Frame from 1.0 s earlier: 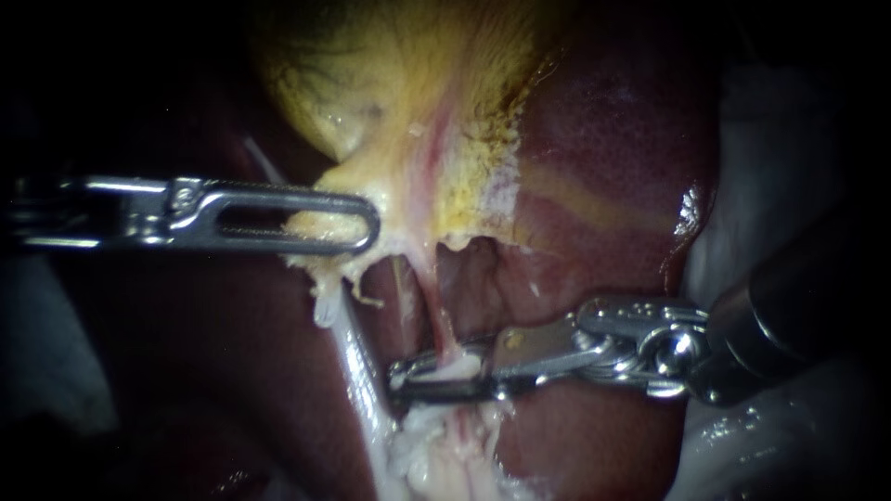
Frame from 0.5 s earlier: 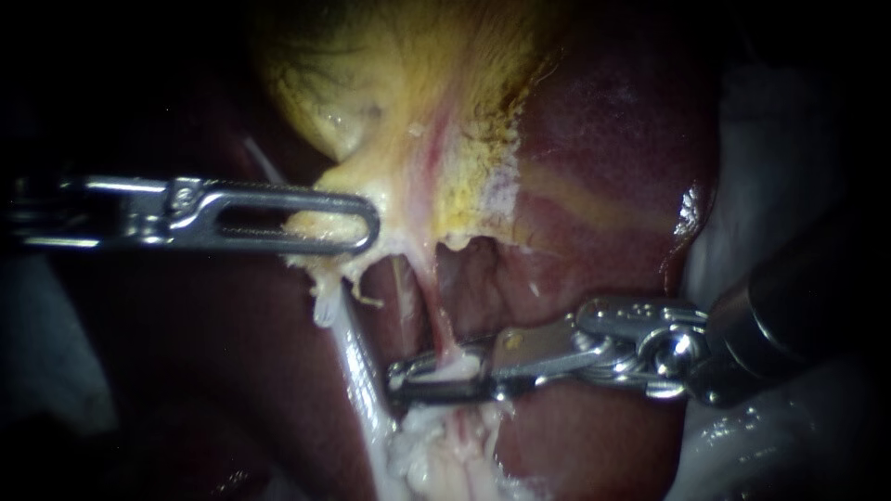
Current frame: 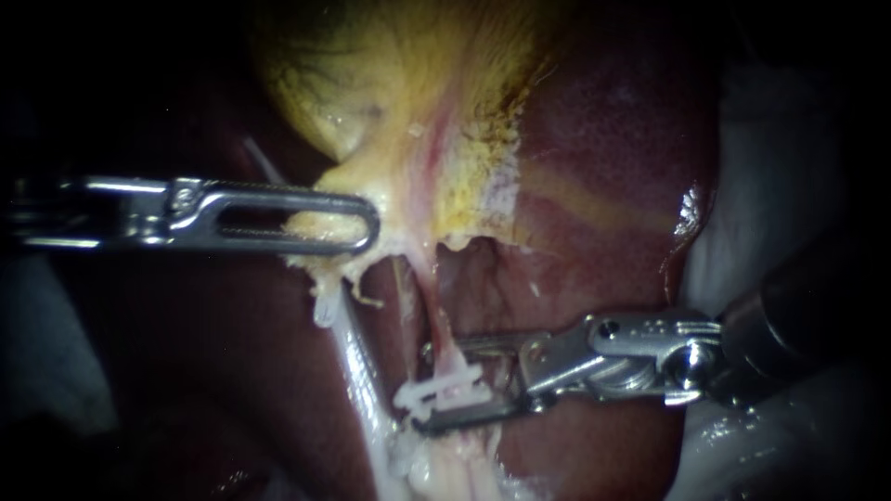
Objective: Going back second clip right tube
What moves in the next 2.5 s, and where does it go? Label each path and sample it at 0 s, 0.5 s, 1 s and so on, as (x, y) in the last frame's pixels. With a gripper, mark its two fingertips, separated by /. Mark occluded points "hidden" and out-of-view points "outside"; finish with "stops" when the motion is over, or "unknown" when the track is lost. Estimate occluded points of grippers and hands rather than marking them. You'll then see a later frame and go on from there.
white surgical clip: (440, 384) (438, 384) (436, 384) (441, 384) (459, 373) (466, 373)
yellow gallbladder: (406, 111) (406, 111) (406, 111) (409, 113) (422, 107) (429, 110)
left gripper: (379, 225)/(374, 220) (377, 225)/(373, 220) (376, 225)/(372, 220) (381, 231)/(377, 225) (426, 220)/(422, 214) (450, 230)/(445, 224)
right gripper: (422, 352)/(416, 424) (474, 295)/(472, 376) (526, 237)/(528, 328) (536, 223)/(539, 317) stops

